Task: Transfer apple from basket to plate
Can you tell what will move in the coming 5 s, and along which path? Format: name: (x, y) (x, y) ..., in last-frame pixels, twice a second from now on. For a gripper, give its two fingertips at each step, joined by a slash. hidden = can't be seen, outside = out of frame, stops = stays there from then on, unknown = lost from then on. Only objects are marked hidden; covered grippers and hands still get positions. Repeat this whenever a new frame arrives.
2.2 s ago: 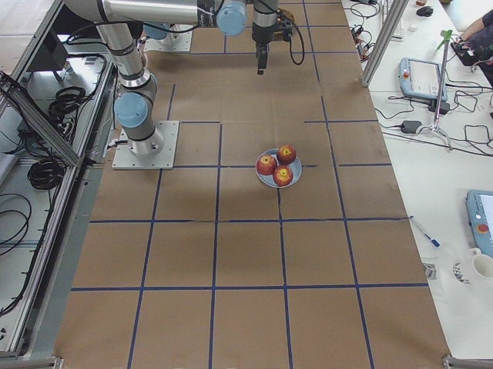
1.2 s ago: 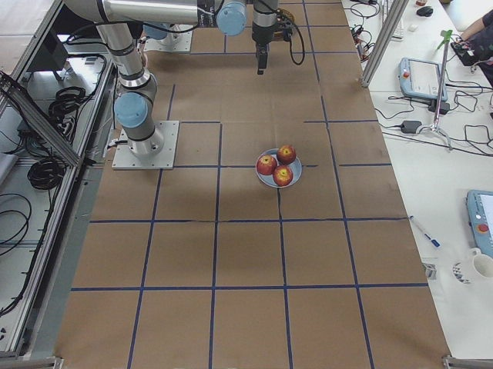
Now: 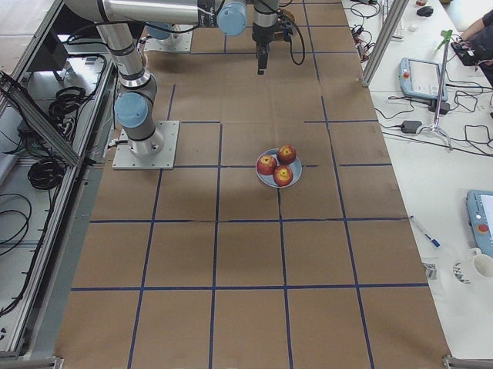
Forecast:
red-yellow apple: hidden hidden hidden hidden hidden (283, 17) (283, 36) (280, 51) (276, 62) (272, 74) (270, 78)
robot's left gripper: (281, 2)/(277, 12) (284, 6)/(278, 15) (278, 17)/(273, 25) (277, 21)/(272, 29) (279, 19)/(276, 24) (284, 12)/(281, 18) (285, 31)/(284, 38) (282, 59)/(281, 66) (274, 77)/(274, 84) (270, 77)/(269, 85) (273, 69)/(272, 81)

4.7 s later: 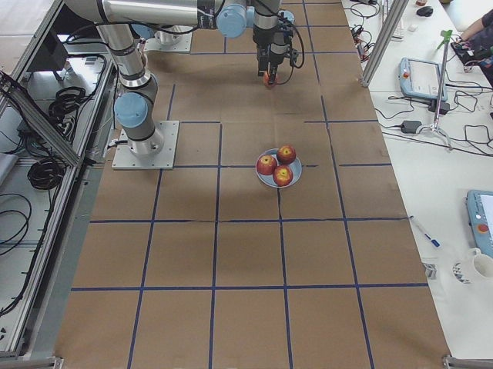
robot's left gripper: (271, 77)/(270, 85) (274, 55)/(273, 66) outside/(266, 8) outside stops
robot's right gripper: (260, 60)/(261, 76) (260, 60)/(261, 76) (260, 60)/(261, 76) (265, 58)/(266, 74) (273, 48)/(273, 62) (277, 51)/(276, 64) (275, 59)/(275, 72) (272, 68)/(273, 80) (270, 74)/(271, 86) (272, 77)/(272, 84) (278, 68)/(278, 75)

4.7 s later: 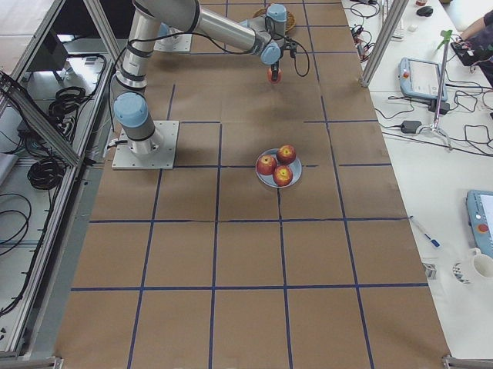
red-yellow apple: (274, 75) (278, 83) (281, 91) (282, 108) (281, 128) (281, 148) (281, 154) stops
robot's right gripper: (274, 74)/(274, 82) (280, 68)/(280, 76) (281, 86)/(282, 95) (278, 115)/(279, 126) (277, 136)/(279, 147) (279, 149)/(281, 160) (280, 153)/(282, 164) (279, 149)/(282, 165) (280, 130)/(283, 149) (275, 87)/(277, 105) (262, 59)/(263, 74)

